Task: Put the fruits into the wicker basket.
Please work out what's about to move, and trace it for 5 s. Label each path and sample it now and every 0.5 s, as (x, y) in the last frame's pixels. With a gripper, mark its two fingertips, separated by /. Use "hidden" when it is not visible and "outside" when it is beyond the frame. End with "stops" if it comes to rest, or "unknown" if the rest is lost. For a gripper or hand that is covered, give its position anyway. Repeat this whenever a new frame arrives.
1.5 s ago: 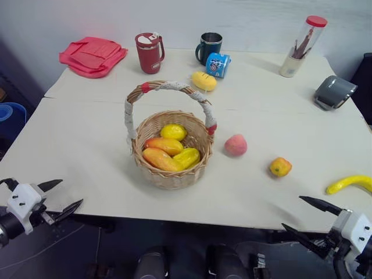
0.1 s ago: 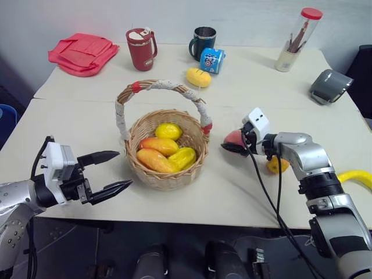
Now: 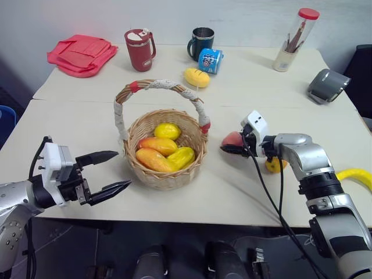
pink peach: (233, 142) (204, 142) (175, 141) (190, 146) (186, 147) (183, 147) (183, 148) (185, 147) (188, 147) (189, 147) (179, 149)
small yellow-red apple: (276, 163) hidden hidden (278, 164) (271, 162) (265, 160) (262, 158) (214, 153) (166, 148) (167, 148) (157, 151)
yellow banana: (350, 176) (349, 176) (347, 175) (353, 178) (345, 174) (342, 172) (341, 173) (346, 174) (350, 176) (349, 176) (338, 169)
wicker basket: (164, 142) (163, 141) (162, 140) (166, 142) (161, 144) (157, 145) (157, 145) (160, 144) (163, 144) (164, 144) (153, 147)
left gripper: (119, 153)/(132, 181) (121, 155)/(133, 185) (123, 158)/(134, 188) (130, 155)/(139, 184) (139, 153)/(145, 183) (133, 157)/(141, 186) (127, 159)/(138, 188) (128, 163)/(139, 192) (128, 167)/(140, 195) (145, 156)/(154, 187) (148, 159)/(155, 189)
right gripper: (230, 134)/(220, 147) (198, 127)/(187, 146) (167, 120)/(154, 146) (252, 141)/(240, 169) (337, 198)/(312, 214) (296, 176)/(280, 193) (250, 149)/(245, 167) (221, 144)/(218, 170) (191, 139)/(191, 173) (345, 171)/(318, 188) outside

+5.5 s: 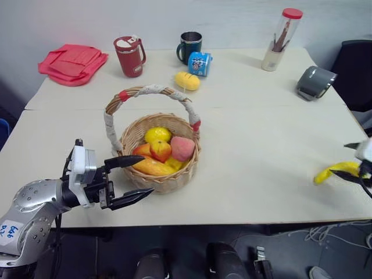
yellow banana: (342, 170) (345, 171) (317, 171) (282, 170) (228, 179) (162, 143) (144, 136) (153, 146) (162, 157) (162, 161) (163, 161)
left gripper: (145, 158)/(155, 189) (136, 161)/(148, 192) (129, 164)/(142, 193) (120, 168)/(136, 195) (110, 175)/(128, 199) (106, 172)/(125, 195) (103, 170)/(122, 193) (99, 170)/(118, 193) (95, 169)/(114, 192) (99, 166)/(117, 190) (106, 162)/(123, 188)
right gripper: (344, 146)/(329, 170) (332, 137)/(328, 162) (304, 140)/(301, 162) (269, 143)/(267, 161) (221, 151)/(214, 170) (156, 120)/(149, 134) (149, 112)/(143, 125) (184, 116)/(180, 134) (219, 119)/(216, 143) (212, 119)/(209, 139) (180, 132)/(181, 138)

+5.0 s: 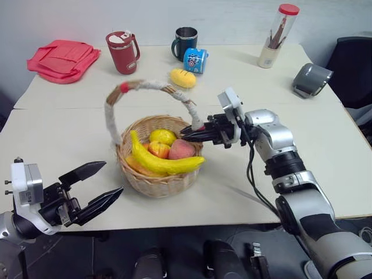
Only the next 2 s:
pink peach: (182, 151) (241, 131) (299, 129) (304, 130) (301, 128)
small yellow-red apple: (159, 151) (217, 123) (283, 113) (287, 114) (284, 114)
yellow banana: (163, 161) (215, 133) (276, 116) (281, 115) (278, 114)
wicker basket: (157, 146) (222, 116) (289, 112) (294, 113) (290, 112)
left gripper: (106, 162)/(123, 188) (123, 151)/(135, 177) (133, 146)/(142, 170) (126, 153)/(136, 177) (100, 170)/(113, 195)
right gripper: (180, 132)/(181, 138) (247, 110)/(245, 116) (314, 111)/(305, 116) (325, 120)/(304, 133) (306, 156)/(299, 187)

